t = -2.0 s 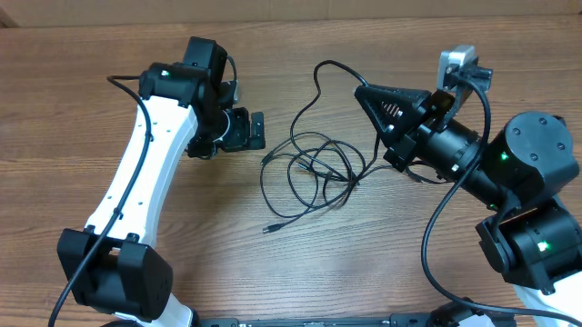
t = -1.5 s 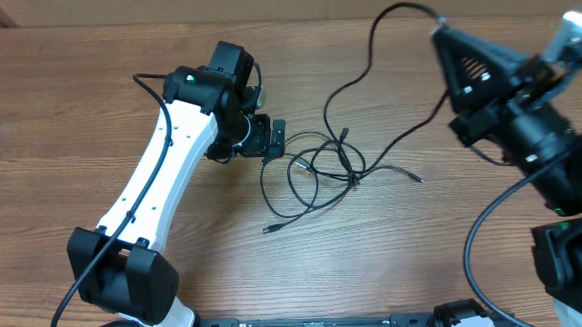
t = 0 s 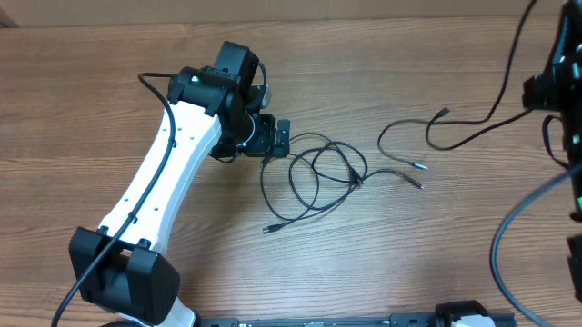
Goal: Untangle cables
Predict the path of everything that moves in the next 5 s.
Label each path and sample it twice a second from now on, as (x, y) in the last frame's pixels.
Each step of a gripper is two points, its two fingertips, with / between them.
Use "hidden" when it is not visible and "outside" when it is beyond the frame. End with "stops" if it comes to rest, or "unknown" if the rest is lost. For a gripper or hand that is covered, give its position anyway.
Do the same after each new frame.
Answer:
black cable with silver plug: (466, 111) (496, 133) (545, 158) (560, 171) (566, 181) (569, 186) stops
robot's right gripper: (578, 5)/(578, 5) outside outside outside outside outside outside outside outside outside (580, 89)/outside

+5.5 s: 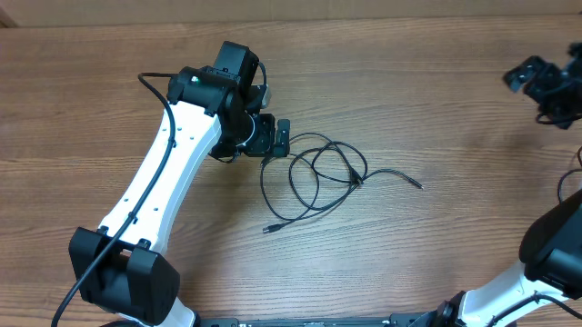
black cable with slim plugs: (336, 169) (336, 169) (336, 169) (336, 169) (336, 169) (336, 169) (336, 169) (336, 171) (329, 179) (317, 139) (327, 77)
thin black USB cable: (305, 185) (305, 185) (305, 185) (305, 185) (305, 185) (305, 185) (305, 185) (304, 186) (302, 188) (295, 186) (290, 155)
robot's left gripper: (244, 152)/(289, 151) (244, 152)/(289, 150) (244, 152)/(288, 151) (234, 142)/(279, 143) (193, 129)/(241, 131) (167, 129)/(214, 126) stops
robot's right gripper: (502, 78)/(535, 105) (430, 102)/(461, 123) (374, 133)/(411, 143) (346, 147)/(385, 147) (338, 158)/(376, 153) (313, 175)/(347, 159) (315, 194)/(345, 176) (314, 197)/(337, 180) (324, 185)/(324, 185) (314, 109)/(314, 109) (332, 9)/(332, 9)

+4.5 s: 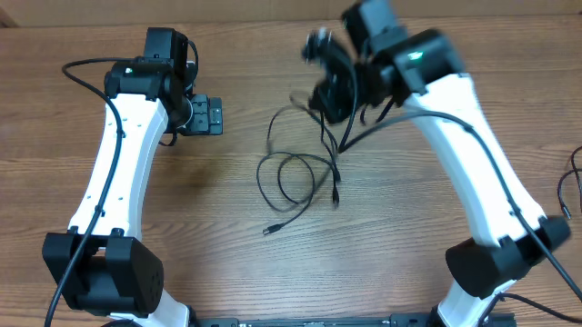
black cable with slim plugs: (316, 136) (327, 73) (366, 64) (429, 71) (493, 79) (544, 88) (547, 98) (549, 109) (550, 117) (544, 125) (546, 125)
thin black USB cable: (295, 186) (289, 153) (307, 172) stops
robot's right gripper: (312, 97)/(312, 97) (333, 7)/(333, 7) outside outside outside outside outside outside outside (558, 81)/outside (523, 76)/(565, 88)

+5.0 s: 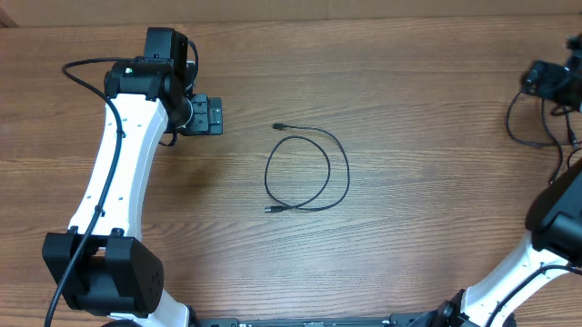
robot's right gripper: (523, 76)/(565, 88) (446, 56)/(492, 56) (387, 95)/(427, 91) (352, 131)/(386, 115) (319, 184)/(342, 159) (314, 229)/(326, 200) (301, 238)/(304, 200) (303, 238)/(303, 199) (300, 231)/(298, 196) (302, 234)/(299, 200) (299, 228)/(297, 199)

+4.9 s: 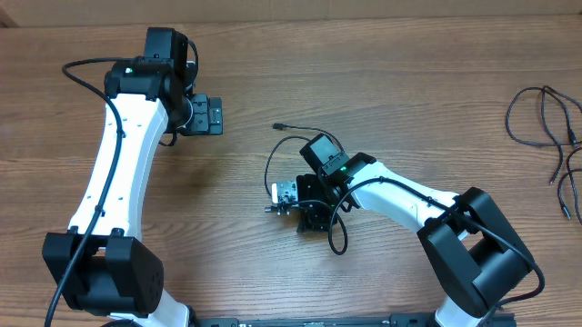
thin black USB cable: (307, 172) (307, 172) (307, 172) (307, 172) (309, 160) (317, 141) (336, 121) (351, 114) (378, 85) (431, 18) (473, 42)
robot's right gripper: (300, 229)/(297, 200) (298, 227)/(296, 199) (300, 226)/(299, 202) (298, 213)/(297, 208) (302, 197)/(302, 197) (329, 158)/(329, 157) (381, 116)/(383, 113) (419, 100)/(419, 100) (445, 11)/(445, 11) outside outside

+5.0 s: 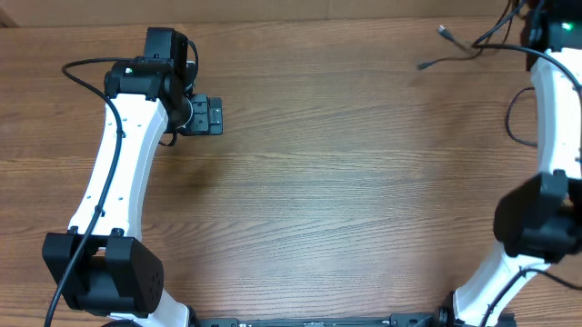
thin black USB cable: (473, 42) (472, 45) (470, 50) (469, 55) (462, 60) stops
robot's right gripper: outside outside (477, 34)/(477, 34) (457, 49)/(499, 43) (457, 32)/(500, 25) outside (463, 72)/(517, 64) (454, 101)/(503, 98) (446, 115)/(492, 115) stops

